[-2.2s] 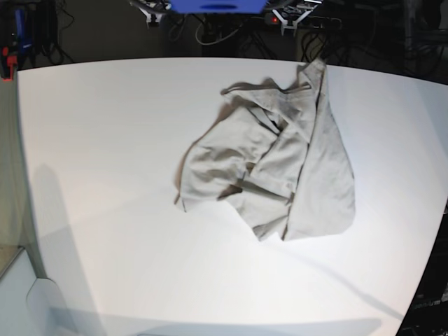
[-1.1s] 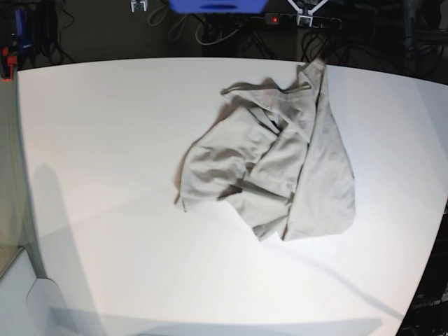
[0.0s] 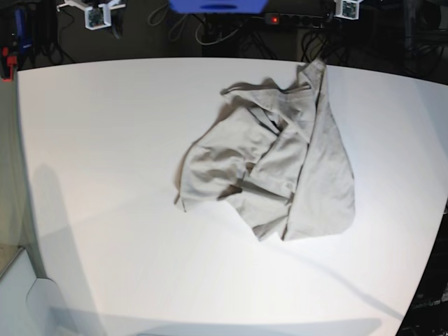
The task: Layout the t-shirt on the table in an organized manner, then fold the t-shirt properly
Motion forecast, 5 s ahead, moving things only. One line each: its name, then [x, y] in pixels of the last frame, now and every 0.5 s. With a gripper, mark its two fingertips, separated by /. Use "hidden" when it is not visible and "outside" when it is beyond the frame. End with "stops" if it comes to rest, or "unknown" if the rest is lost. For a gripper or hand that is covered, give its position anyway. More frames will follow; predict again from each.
robot's left gripper: [326, 19]/[326, 19] [344, 50]/[343, 50] [342, 77]/[342, 77] [344, 89]/[343, 89] [355, 94]/[331, 92] [355, 100]/[331, 98] stops
robot's right gripper: [120, 37]/[119, 37] [144, 70]/[143, 70] [180, 121]/[175, 122] [206, 169]/[190, 174] [192, 185]/[176, 188] [186, 178]/[170, 180] [191, 174]/[176, 177] [184, 188]/[183, 188] [163, 281]/[161, 281] [200, 222]/[188, 224] [198, 195]/[171, 199]

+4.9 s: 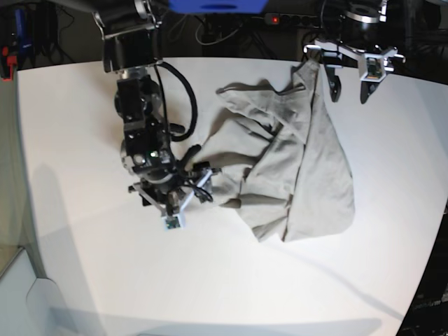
light grey t-shirt: [277, 165] [277, 165] [277, 165] [272, 167] [229, 188] [195, 182] [208, 192] [207, 194] [206, 199] [197, 199] [184, 193]
robot's left gripper: [357, 101]/[332, 99] [357, 101]/[332, 99] [357, 101]/[332, 99] [357, 101]/[332, 99] [357, 101]/[332, 99] [357, 101]/[332, 99] [374, 101]/[349, 100] [372, 103]/[348, 102] [373, 103]/[348, 102] [373, 111]/[348, 110] [369, 118]/[344, 117]
robot's right gripper: [206, 199]/[178, 203] [197, 191]/[170, 194] [202, 178]/[181, 180] [199, 200]/[197, 200] [162, 290]/[160, 290] [229, 312]/[227, 313] outside outside outside [79, 236]/[78, 236] [92, 212]/[73, 202]

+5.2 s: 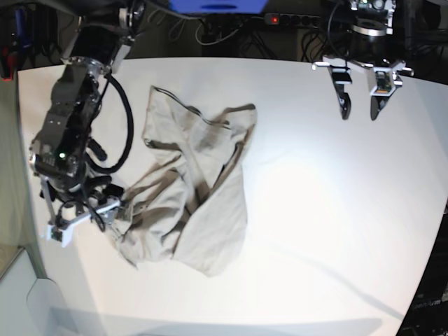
light grey t-shirt: [178, 190] [178, 190] [178, 190] [178, 190] [175, 195] [175, 198] [176, 200] [176, 200] [176, 200] [176, 200] [182, 198]
robot's left gripper: [368, 117]/[342, 116] [368, 108]/[343, 107] [367, 102]/[342, 100] [367, 103]/[342, 101] [367, 102]/[342, 101] [379, 88]/[355, 87] [379, 90]/[355, 89] [323, 143]/[298, 139] [290, 155]/[267, 152] [269, 149]/[247, 145] [250, 157]/[248, 157]
robot's right gripper: [106, 216]/[77, 203] [181, 196]/[151, 191] [187, 181]/[158, 177] [179, 187]/[168, 186] [167, 237]/[165, 237] [136, 324]/[134, 324] [139, 312]/[110, 307] [153, 247]/[122, 242] [148, 214]/[115, 211] [150, 197]/[117, 194] [150, 195]/[117, 192]

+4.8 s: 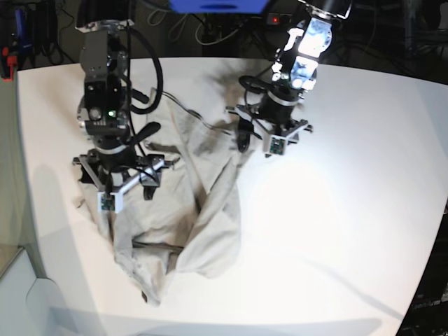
light grey t-shirt: [176, 200] [196, 192] [224, 183] [232, 185] [240, 189] [249, 188] [259, 182] [269, 177] [280, 173] [285, 171] [285, 171]
robot's left gripper: [262, 152]/[241, 147] [257, 153]/[255, 153] [372, 217]/[371, 218] [392, 249]/[391, 250] [411, 231]/[384, 242] [337, 157]/[312, 168] [327, 161]/[316, 166] [356, 161]/[356, 161] [379, 155]/[378, 156] stops
robot's right gripper: [150, 197]/[117, 194] [150, 197]/[116, 194] [149, 182]/[116, 180] [167, 152]/[134, 152] [174, 153]/[140, 154] [170, 164]/[136, 165] [163, 168]/[129, 169] [160, 222]/[124, 225] [181, 243]/[149, 249] [204, 236]/[173, 242] [199, 239]/[181, 242]

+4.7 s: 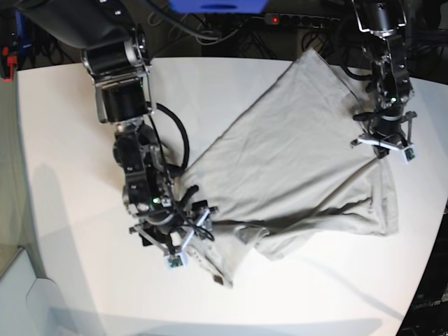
light grey t-shirt: [285, 171] [285, 171] [275, 178] [264, 182] [265, 181] [266, 180] [267, 178] stops
robot's left gripper: [379, 155]/[378, 155] [379, 155]/[378, 155] [401, 160]/[400, 161] [430, 196]/[429, 196] [424, 174]/[424, 174] [421, 139]/[414, 141] [437, 144]/[416, 151] [438, 189]/[419, 202] [382, 221]/[362, 230] [396, 201]/[377, 211] [406, 200]/[387, 210]
robot's right gripper: [204, 234]/[175, 240] [188, 245]/[186, 246] [123, 252]/[121, 252] [98, 264]/[96, 264] [92, 242]/[90, 242] [98, 215]/[83, 216] [104, 216]/[82, 218] [133, 241]/[112, 242] [165, 217]/[145, 218] [135, 242]/[115, 244] [148, 241]/[130, 243]

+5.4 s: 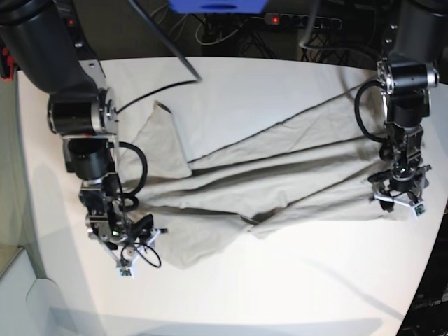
light grey t-shirt: [270, 178] [269, 178] [262, 179] [246, 179] [233, 180] [226, 181] [227, 181] [233, 172] [246, 159] [268, 155] [273, 153]
robot's left gripper: [406, 199]/[388, 209] [407, 196]/[388, 206] [407, 196]/[388, 206] [397, 208]/[378, 218] [390, 254]/[369, 264] [357, 176]/[345, 181] [326, 135]/[326, 136] [356, 115]/[355, 115] [388, 106]/[387, 106] [400, 107]/[400, 107] [401, 112]/[401, 112]
robot's right gripper: [149, 246]/[132, 246] [150, 233]/[143, 233] [103, 235]/[102, 235] [76, 238]/[75, 238] [73, 220]/[72, 220] [73, 226]/[72, 226] [77, 227]/[76, 227] [68, 238]/[67, 238] [82, 213]/[81, 213] [164, 141]/[163, 142] [204, 79]/[203, 81]

